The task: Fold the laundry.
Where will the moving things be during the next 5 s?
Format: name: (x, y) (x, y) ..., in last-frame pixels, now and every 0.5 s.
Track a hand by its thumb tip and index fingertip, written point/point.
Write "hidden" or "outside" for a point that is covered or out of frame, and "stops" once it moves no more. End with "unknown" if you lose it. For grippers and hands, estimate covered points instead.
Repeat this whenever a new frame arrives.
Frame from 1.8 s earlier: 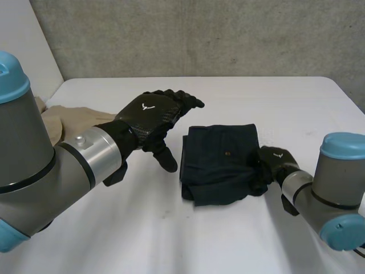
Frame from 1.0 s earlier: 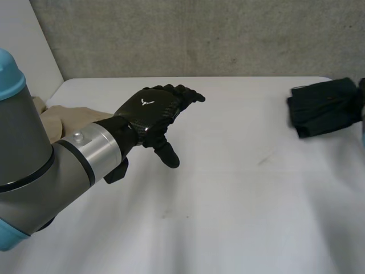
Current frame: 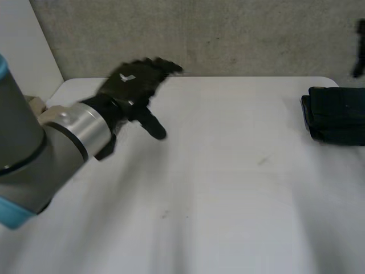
khaki shorts: (64, 127) (90, 133) (116, 140) (191, 191) (191, 191) (193, 188) (189, 175) (169, 134) (156, 148) (145, 160) (136, 153)
left robot hand: (163, 136)/(182, 70) (146, 123)/(160, 80) (129, 110)/(137, 90) (165, 169)/(182, 108) (156, 179)/(168, 124) (148, 160)/(156, 130) (136, 124)/(141, 114) (117, 48)/(122, 34) (128, 66)/(136, 50) (138, 80)/(147, 62) (120, 67)/(127, 50)
right robot hand: (356, 75)/(360, 26) (313, 129)/(305, 77) (270, 183)/(249, 128) (278, 167)/(258, 111) (274, 192)/(253, 144) (271, 169)/(258, 141) (273, 133)/(268, 122) (288, 71)/(280, 61) (255, 110)/(235, 83) (218, 150)/(192, 115) (215, 136)/(204, 122)

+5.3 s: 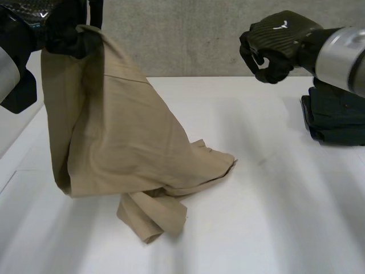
khaki shorts: (125, 140) (140, 161) (135, 155) (131, 150) (131, 159) (138, 158) (172, 118) (198, 107) (207, 144) (208, 152) (207, 153)
left robot hand: (90, 46)/(95, 30) (125, 81)/(133, 63) (113, 71)/(121, 55) (101, 62)/(108, 47) (111, 71)/(117, 56) (117, 74)/(121, 60) (103, 46)/(104, 35) (77, 12)/(82, 5) (123, 74)/(121, 30) (166, 132)/(180, 81) (188, 166)/(213, 122)
right robot hand: (259, 77)/(253, 70) (214, 163)/(179, 123) (239, 121)/(216, 95) (264, 78)/(253, 67) (221, 141)/(209, 127) (201, 171)/(188, 155) (265, 80)/(255, 60) (292, 46)/(286, 18) (243, 89)/(226, 50) (258, 134)/(237, 88) (284, 194)/(259, 149)

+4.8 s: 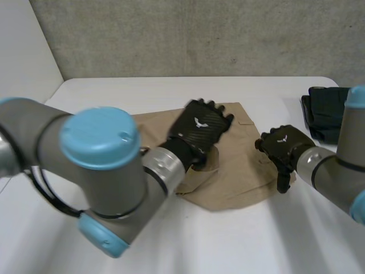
khaki shorts: (208, 152) (205, 154) (201, 155) (200, 153) (200, 150) (200, 153) (200, 162) (201, 167) (201, 168) (202, 165) (201, 150)
left robot hand: (200, 167)/(232, 118) (171, 164)/(186, 128) (147, 178)/(166, 137) (139, 174)/(158, 133) (135, 166)/(153, 126) (131, 170)/(149, 131) (128, 183)/(145, 143) (132, 190)/(147, 155) (141, 188)/(153, 164) (135, 173)/(145, 154) (110, 141)/(119, 122)
right robot hand: (282, 190)/(257, 146) (286, 200)/(262, 154) (286, 200)/(260, 155) (287, 183)/(265, 149) (288, 162)/(273, 140) (286, 159)/(272, 141) (282, 169)/(266, 148) (279, 179)/(261, 156) (277, 185)/(258, 162) (281, 176)/(263, 153) (297, 134)/(283, 114)

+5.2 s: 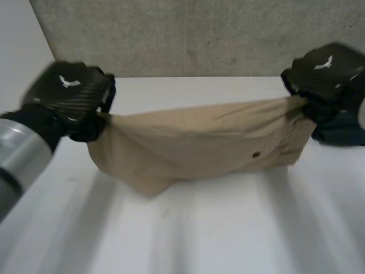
khaki shorts: (200, 143) (200, 68) (198, 118) (197, 167) (199, 170) (201, 162) (202, 157) (202, 157) (216, 159) (240, 164) (248, 166)
left robot hand: (99, 128)/(107, 111) (106, 9)/(112, 0) (102, 107)/(114, 90) (98, 206)/(116, 179) (119, 191)/(136, 163) (147, 149)/(160, 121) (163, 124)/(173, 87) (157, 145)/(170, 90) (147, 171)/(162, 113) (143, 160)/(155, 99) (151, 142)/(160, 81)
right robot hand: (306, 112)/(293, 94) (288, 18)/(279, 0) (285, 112)/(271, 94) (283, 205)/(262, 188) (280, 197)/(264, 177) (278, 164)/(267, 140) (280, 153)/(271, 118) (280, 177)/(271, 138) (293, 177)/(285, 156) (321, 159)/(307, 132) (309, 162)/(295, 121)

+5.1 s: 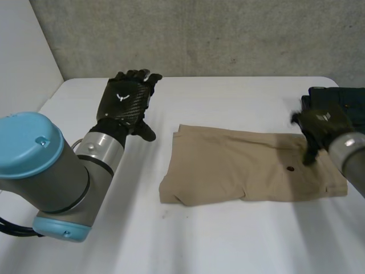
khaki shorts: (249, 166) (249, 166) (245, 168) (221, 170) (221, 170) (221, 170) (220, 171) (220, 171) (219, 165) (224, 150) (268, 107)
left robot hand: (152, 138)/(161, 77) (154, 145)/(163, 85) (153, 143)/(163, 82) (153, 136)/(161, 74) (171, 157)/(179, 101) (189, 178)/(197, 128) (197, 187)/(210, 137) (190, 179)/(217, 120) (188, 175)/(220, 113) stops
right robot hand: (307, 162)/(293, 119) (322, 187)/(314, 166) (325, 152)/(309, 129) (191, 171)/(170, 151) (215, 175)/(196, 146) (239, 178)/(222, 141) (249, 188)/(234, 145) (239, 207)/(224, 160) (233, 195)/(220, 156) (244, 169)/(234, 141) (294, 93)/(282, 69)

